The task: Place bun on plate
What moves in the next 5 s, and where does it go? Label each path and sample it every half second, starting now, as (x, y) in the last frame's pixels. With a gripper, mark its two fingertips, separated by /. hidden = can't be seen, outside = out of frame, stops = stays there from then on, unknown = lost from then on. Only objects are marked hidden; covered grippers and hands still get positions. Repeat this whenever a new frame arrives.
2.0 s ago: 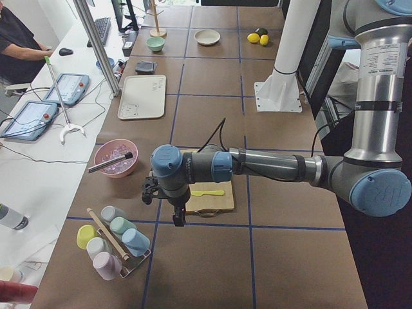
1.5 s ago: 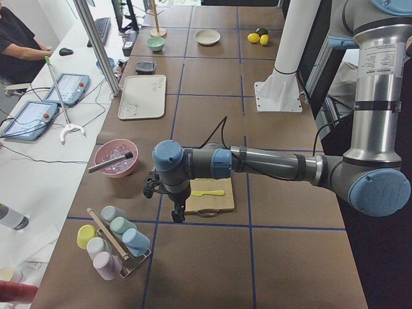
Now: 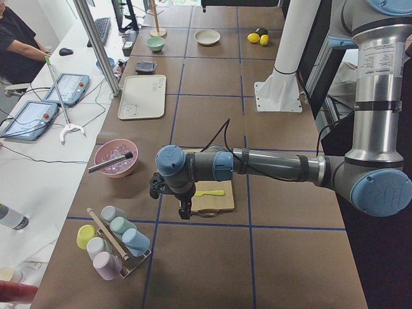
cream round plate: (207, 37) (207, 37) (207, 37) (207, 37) (207, 38) (206, 40) (206, 50) (206, 70) (207, 89) (208, 91) (208, 93)
robot's left gripper: (190, 215)/(192, 193) (193, 215)/(195, 193) (192, 215)/(195, 193) (193, 216)/(196, 193) (194, 216)/(196, 194) (194, 215)/(196, 193) (193, 214)/(196, 191) (193, 211)/(195, 189) (193, 210)/(196, 188) (193, 199)/(197, 179) (197, 179)/(201, 163)
robot's right gripper: (207, 14)/(206, 9) (206, 23)/(208, 19) (208, 31)/(209, 27) (210, 34)/(211, 30) (211, 35)/(212, 33) (209, 34)/(209, 34) (206, 43)/(206, 43) (208, 67)/(208, 67) (212, 81)/(212, 81) (212, 82)/(213, 81) (205, 59)/(210, 56)

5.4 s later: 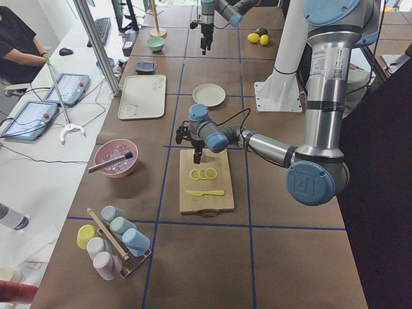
small white bun: (200, 156) (200, 156) (200, 156) (200, 156) (202, 146) (206, 122) (211, 99) (212, 93) stops
robot's left gripper: (198, 164)/(201, 149) (201, 161)/(204, 147) (198, 164)/(201, 151) (197, 164)/(199, 154) (198, 160)/(199, 155) (196, 133)/(196, 128) (209, 99)/(209, 95) (211, 95)/(211, 92) (211, 96)/(211, 93) (212, 97)/(212, 92) (210, 95)/(211, 85)
robot's right gripper: (205, 55)/(210, 51) (205, 54)/(210, 50) (205, 55)/(210, 50) (205, 55)/(210, 50) (203, 52)/(208, 48) (202, 39)/(207, 34) (204, 29)/(207, 24) stops

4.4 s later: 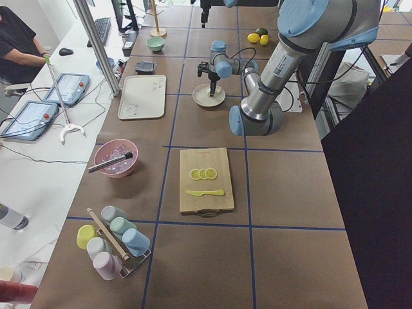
robot's left gripper: (212, 97)/(212, 93) (211, 96)/(212, 86) (208, 98)/(210, 87) (202, 122)/(207, 108) (186, 169)/(196, 152) (180, 206)/(189, 186) (183, 209)/(191, 187) (184, 211)/(192, 189) (191, 214)/(198, 192) (194, 213)/(200, 191) (196, 215)/(202, 193)
robot's right gripper: (205, 28)/(208, 23) (205, 29)/(208, 24) (204, 24)/(207, 20) (203, 16)/(204, 12) (205, 8)/(205, 3) stops

